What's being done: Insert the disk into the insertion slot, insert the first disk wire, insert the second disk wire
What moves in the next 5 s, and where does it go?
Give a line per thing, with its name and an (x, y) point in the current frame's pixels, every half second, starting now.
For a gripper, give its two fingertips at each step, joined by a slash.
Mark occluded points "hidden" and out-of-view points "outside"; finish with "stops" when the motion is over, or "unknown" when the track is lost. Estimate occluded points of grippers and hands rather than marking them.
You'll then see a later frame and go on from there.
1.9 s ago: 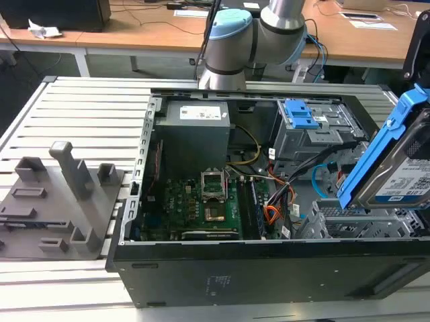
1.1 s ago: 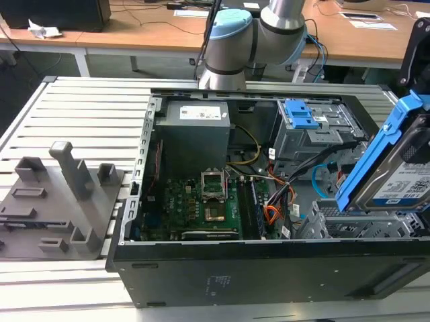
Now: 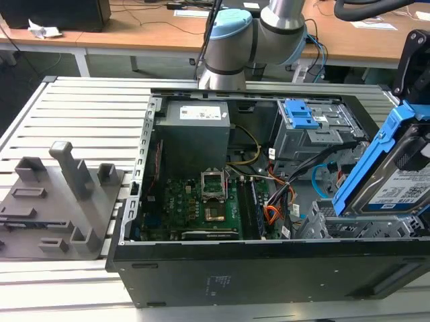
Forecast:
hard disk in blue caddy: (411, 166) (409, 167) (408, 169) (406, 171) (404, 172) (402, 174) (401, 176) (398, 178) (395, 182) (388, 171) (386, 168)
gripper: (394, 145)/(408, 164) (392, 146)/(407, 165) (391, 148)/(405, 167) (389, 151)/(403, 170) (388, 153)/(401, 172) (386, 155)/(399, 174) (385, 157)/(397, 176) (383, 160)/(395, 179) (380, 164)/(392, 183) (374, 156)/(385, 173) (371, 150)/(382, 167)

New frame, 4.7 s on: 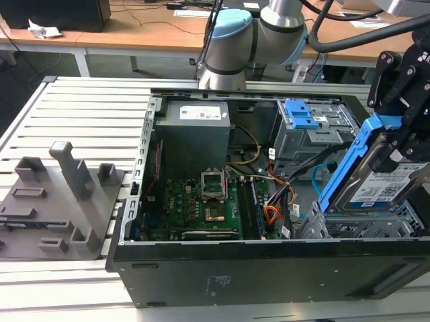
hard disk in blue caddy: (386, 167) (386, 168) (384, 170) (382, 172) (378, 176) (375, 179) (374, 181) (366, 191) (358, 201) (354, 208) (350, 214)
gripper: (371, 152)/(382, 169) (370, 151)/(381, 168) (368, 153)/(379, 170) (366, 157)/(376, 174) (363, 161)/(373, 177) (361, 164)/(370, 181) (359, 166)/(369, 183) (358, 168)/(367, 185) (358, 169)/(367, 185) (357, 166)/(369, 187) (361, 175)/(363, 180)

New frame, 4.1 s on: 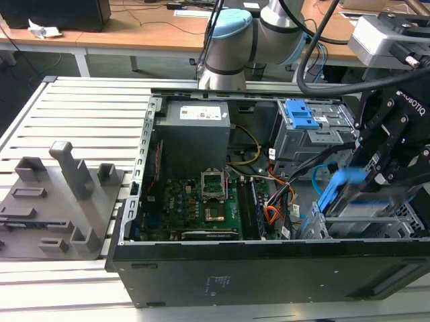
hard disk in blue caddy: (357, 203) (353, 209) (349, 216) (345, 222) (341, 228) stops
gripper: (358, 168)/(367, 186) (357, 167)/(368, 187) (361, 176)/(362, 178) (363, 177)/(363, 178) (366, 182)/(366, 182) (365, 192)/(365, 193) (365, 193)/(365, 193) (365, 193)/(366, 193) (365, 193)/(366, 193) (362, 187)/(367, 195) (353, 163)/(357, 170)

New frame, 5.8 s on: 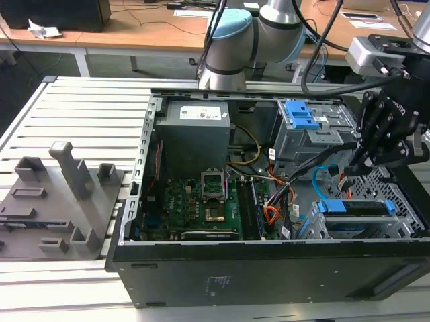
gripper: (355, 164)/(359, 171) (355, 161)/(358, 168) (352, 157)/(355, 164) (353, 163)/(356, 169) (353, 163)/(356, 170) (352, 163)/(355, 169) (351, 165)/(355, 171) (353, 166)/(356, 173) (354, 168)/(356, 171) (356, 171)/(357, 174) (358, 175)/(360, 178)

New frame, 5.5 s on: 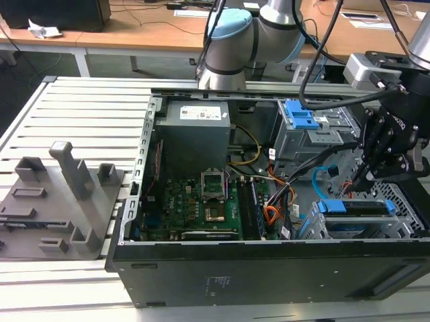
red and orange disk wire with black connector: (349, 188) (355, 188) (359, 189) (360, 191) (360, 192) stops
gripper: (362, 182)/(363, 185) (369, 183)/(370, 186) (374, 182)/(376, 186) (374, 182)/(376, 185) (375, 188)/(377, 191) (374, 190)/(376, 194) (373, 192)/(375, 196) (372, 193)/(374, 196) (371, 195)/(373, 198) stops

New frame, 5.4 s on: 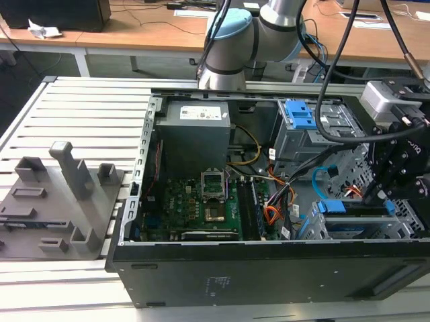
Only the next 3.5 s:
gripper: (370, 198)/(372, 201) (370, 195)/(375, 202) (384, 179)/(385, 182) (397, 164)/(397, 165) (383, 165)/(383, 165) (372, 165)/(372, 165) stops

